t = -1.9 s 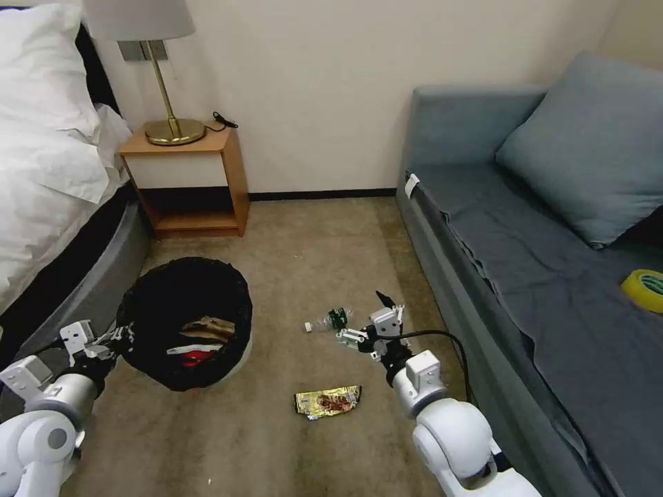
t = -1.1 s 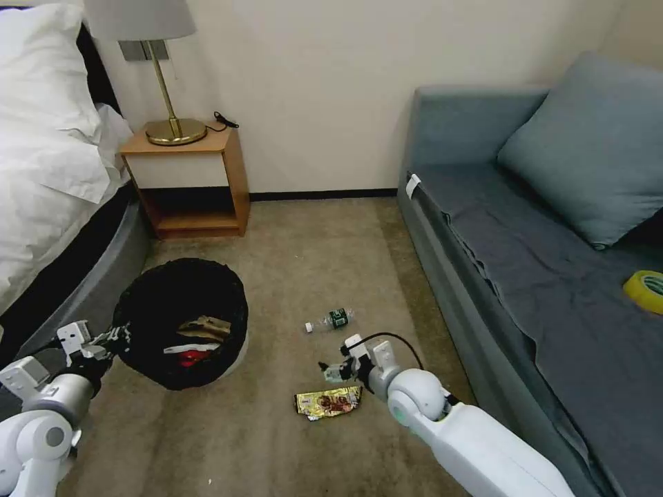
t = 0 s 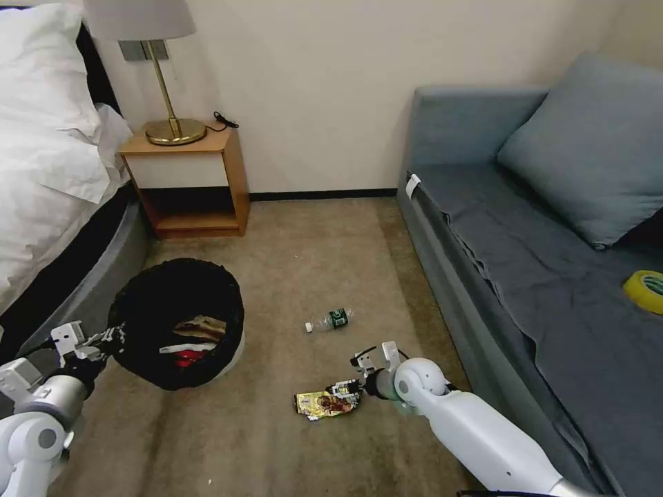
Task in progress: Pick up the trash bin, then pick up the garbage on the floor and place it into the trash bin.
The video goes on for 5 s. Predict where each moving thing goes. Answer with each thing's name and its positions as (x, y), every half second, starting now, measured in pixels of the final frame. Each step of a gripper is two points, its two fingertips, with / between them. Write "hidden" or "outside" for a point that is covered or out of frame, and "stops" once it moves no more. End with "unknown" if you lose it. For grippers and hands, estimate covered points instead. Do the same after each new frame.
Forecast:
trash bin with black liner: (176, 323) (175, 325) (173, 326) (173, 326) (171, 325) (168, 325) (168, 326) (168, 327) (171, 327) (176, 327) (190, 332)
gold snack wrapper: (327, 402) (327, 402) (327, 402) (326, 401) (324, 402) (324, 402) (321, 402) (315, 404) (315, 400) (318, 381) (325, 311)
robot's left gripper: (126, 319)/(128, 318) (124, 320)/(126, 319) (123, 321)/(125, 321) (123, 320)/(125, 319) (122, 320)/(124, 320) (117, 321)/(119, 320) (117, 323)/(119, 322) (117, 324)/(119, 323) (117, 324)/(119, 323) (126, 322)/(128, 322) (142, 327)/(143, 326)
robot's right gripper: (358, 383)/(329, 391) (363, 382)/(334, 391) (366, 391)/(337, 401) (361, 398)/(333, 407) (371, 391)/(342, 399) (360, 399)/(332, 407) (355, 401)/(328, 410) (349, 403)/(336, 408) (340, 408)/(340, 408) (337, 379)/(337, 379) (362, 297)/(361, 297)

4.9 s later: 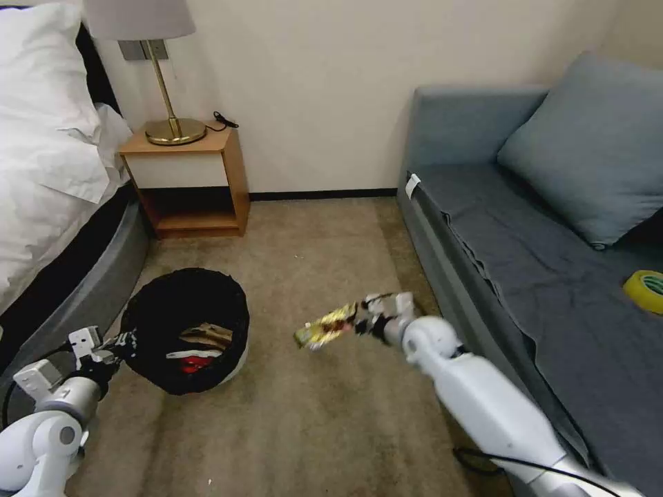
trash bin with black liner: (185, 330) (207, 339) (212, 340) (217, 340) (214, 340) (209, 338) (206, 337) stops
gold snack wrapper: (326, 326) (320, 248) (271, 281) (222, 313) hidden hidden hidden hidden hidden hidden hidden
robot's left gripper: (138, 326)/(140, 325) (161, 329)/(163, 328) (174, 329)/(176, 329) (172, 332)/(174, 331) (168, 331)/(170, 330) (161, 330)/(162, 329) (158, 329)/(160, 329) stops
robot's right gripper: (354, 313)/(354, 313) (348, 243)/(348, 243) (286, 264)/(285, 264) (249, 292)/(248, 293) (249, 300)/(228, 317) (318, 261)/(280, 287) (372, 269)/(329, 290) (387, 291)/(341, 307) (388, 295)/(343, 312) (386, 296)/(341, 315) (383, 297)/(339, 317)

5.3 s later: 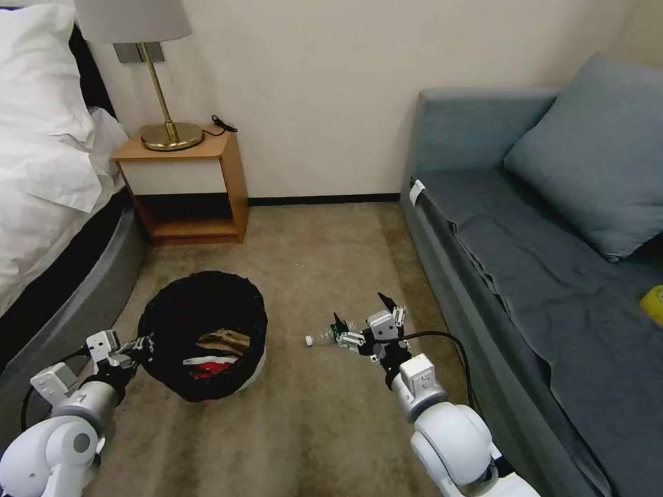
trash bin with black liner: (202, 337) (200, 335) (197, 333) (195, 335) (190, 336) (175, 334) (166, 333) (161, 334) (157, 335) (154, 337) (152, 338)
clear plastic bottle with green label: (330, 334) (331, 347) (333, 360) (332, 366) (331, 371) (331, 371) (331, 371) (331, 371) (332, 371) (333, 372) (332, 377)
robot's left gripper: (154, 330)/(156, 329) (151, 328)/(153, 327) (148, 328)/(150, 328) (144, 329)/(146, 328) (141, 331)/(143, 330) (132, 333)/(133, 332) (112, 330)/(114, 329) (108, 332)/(110, 331) (105, 332)/(107, 331) (102, 336)/(104, 335) (101, 337)/(103, 336)
robot's right gripper: (382, 297)/(338, 317) (375, 292)/(332, 312) (369, 288)/(327, 308) (350, 288)/(312, 308) (312, 303)/(275, 311) (323, 342)/(287, 338) (341, 351)/(306, 347) (352, 354)/(318, 357) (354, 365)/(320, 360) (364, 370)/(331, 364) (361, 373)/(328, 367)

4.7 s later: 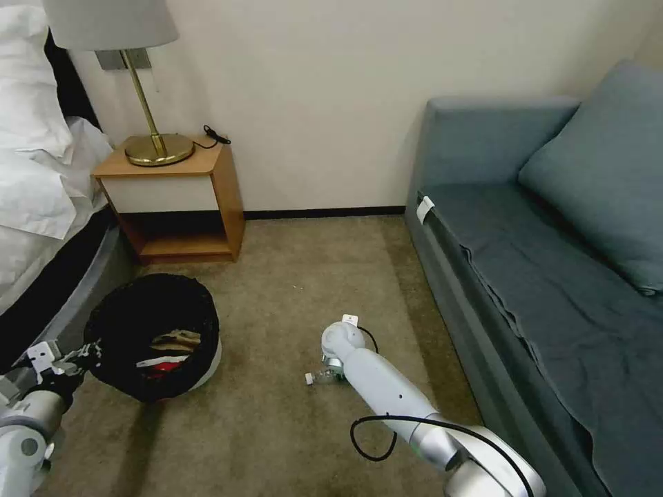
trash bin with black liner: (153, 338) (151, 339) (149, 340) (150, 339) (152, 338) (163, 335) (175, 335) (185, 338) stops
clear plastic bottle with green label: (334, 373) (331, 380) (331, 381) (330, 380) (329, 379) hidden (320, 262) (261, 213) (225, 251) (194, 285) (185, 299)
robot's left gripper: (101, 336)/(103, 335) (99, 337)/(101, 336) (97, 339)/(99, 338) (98, 339)/(100, 338) (100, 337)/(102, 336) (113, 332)/(114, 331) (127, 332)/(129, 331) (138, 333)/(139, 332) stops
robot's right gripper: (365, 371)/(332, 364) (358, 374)/(325, 368) (354, 380)/(321, 376) (344, 380)/(327, 378) (329, 377)/(326, 376) (332, 335)/(329, 335) (323, 261)/(320, 261) (261, 217)/(258, 217) (221, 263)/(218, 264) (207, 303)/(205, 304) (204, 312)/(196, 317)

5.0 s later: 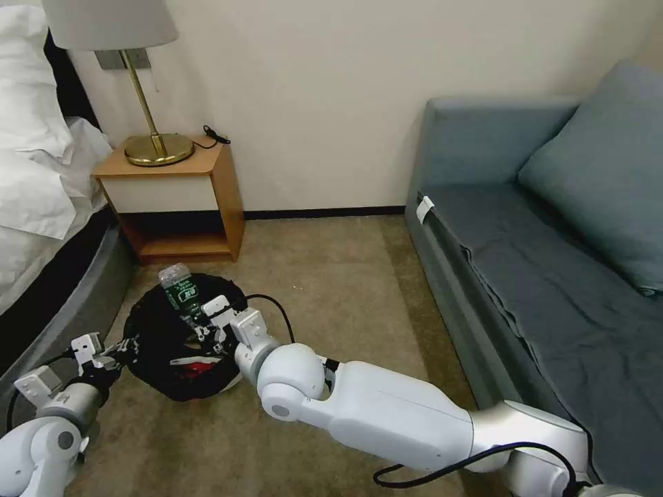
trash bin with black liner: (186, 337) (187, 337) (191, 342) (197, 348) (203, 355) (202, 365) (197, 367) stops
clear plastic bottle with green label: (185, 299) (188, 343) (192, 365) (198, 372) (204, 380) (205, 388) (205, 390) (205, 390) (205, 390) hidden hidden
robot's left gripper: (140, 331)/(142, 331) (140, 333)/(142, 332) (143, 333)/(145, 333) (153, 337)/(155, 336) (156, 349)/(158, 348) (152, 354)/(163, 349) (139, 363)/(170, 347) (127, 359)/(166, 341) (125, 325)/(170, 316) (168, 339)/(218, 336) (183, 356)/(234, 356)
robot's right gripper: (204, 312)/(196, 317) (226, 300)/(194, 319) (318, 225)/(275, 247) (424, 232)/(374, 246) (456, 258)/(402, 268) (468, 266)/(412, 274) (475, 269)/(419, 276) (481, 273)/(424, 277) (491, 285)/(432, 285) (499, 308)/(439, 305) (505, 310)/(445, 306)

